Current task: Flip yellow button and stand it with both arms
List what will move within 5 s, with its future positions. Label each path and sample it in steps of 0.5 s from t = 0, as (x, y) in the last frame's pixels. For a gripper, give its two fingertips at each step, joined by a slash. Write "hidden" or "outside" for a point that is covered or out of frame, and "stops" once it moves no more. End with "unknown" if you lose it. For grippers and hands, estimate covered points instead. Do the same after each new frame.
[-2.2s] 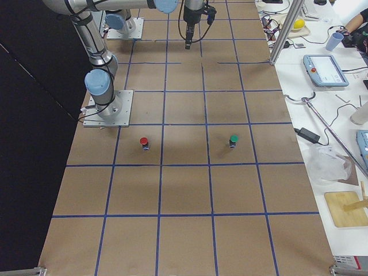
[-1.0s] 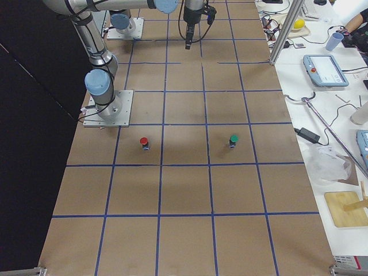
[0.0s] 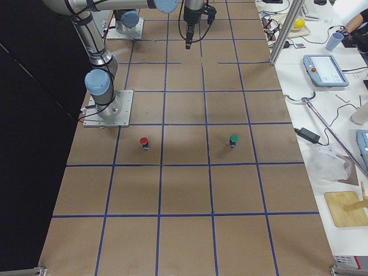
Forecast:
robot's left gripper: outside/(187, 4) (188, 2)/(189, 7) (187, 6)/(189, 12) (187, 9)/(188, 12) (189, 10)/(190, 12) (194, 14)/(195, 13) (198, 16)/(199, 13) (198, 18)/(199, 13) (202, 14)/(202, 7) (202, 8)/(202, 1) (202, 8)/(202, 1)
robot's right gripper: (189, 38)/(187, 49) (190, 37)/(189, 49) (192, 37)/(191, 49) (190, 39)/(188, 51) (192, 40)/(188, 51) (196, 39)/(188, 50) (206, 32)/(192, 41) (211, 25)/(196, 32) (210, 22)/(194, 28) (212, 17)/(197, 24) (212, 8)/(197, 17)

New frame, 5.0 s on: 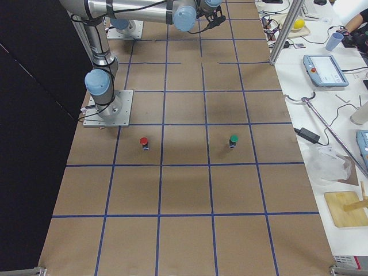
yellow push button: hidden hidden hidden hidden hidden hidden hidden hidden (211, 54) (207, 79) (202, 103)
robot's left gripper: (202, 8)/(202, 1) (201, 8)/(202, 1) (201, 8)/(201, 1) (201, 9)/(201, 1) (201, 9)/(201, 1) (201, 10)/outside (200, 13)/outside (199, 14)/outside (205, 13)/(205, 3) (202, 8)/(203, 7) outside
robot's right gripper: (212, 7)/(197, 16) (213, 4)/(199, 14) (212, 3)/(199, 13) (211, 5)/(200, 12) (208, 7)/(202, 12) (208, 6)/(202, 11) (210, 8)/(203, 12) (217, 26)/(211, 30) (216, 51)/(210, 56) (207, 83)/(201, 86) (205, 106)/(199, 108)

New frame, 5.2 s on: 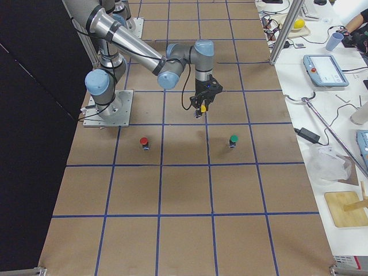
yellow push button: (201, 111) (200, 119) (199, 126) (197, 133) (195, 135) (193, 138) (192, 139) stops
robot's right gripper: (206, 111)/(199, 113) (205, 120)/(199, 123) (203, 131)/(197, 133) (202, 136)/(195, 138) (200, 138)/(194, 140) (199, 139)/(192, 141) (198, 139)/(192, 141) (197, 139)/(189, 142) (200, 137)/(188, 141) (206, 130)/(193, 136) (207, 102)/(195, 110)

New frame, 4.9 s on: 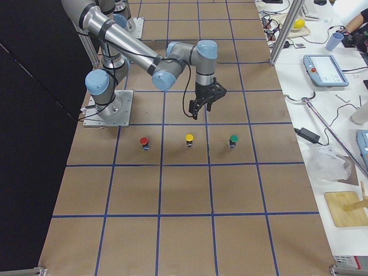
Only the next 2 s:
robot's right gripper: (208, 111)/(195, 118) (202, 71)/(192, 81) (189, 43)/(182, 54) (186, 44)/(182, 55) (186, 43)/(183, 54)

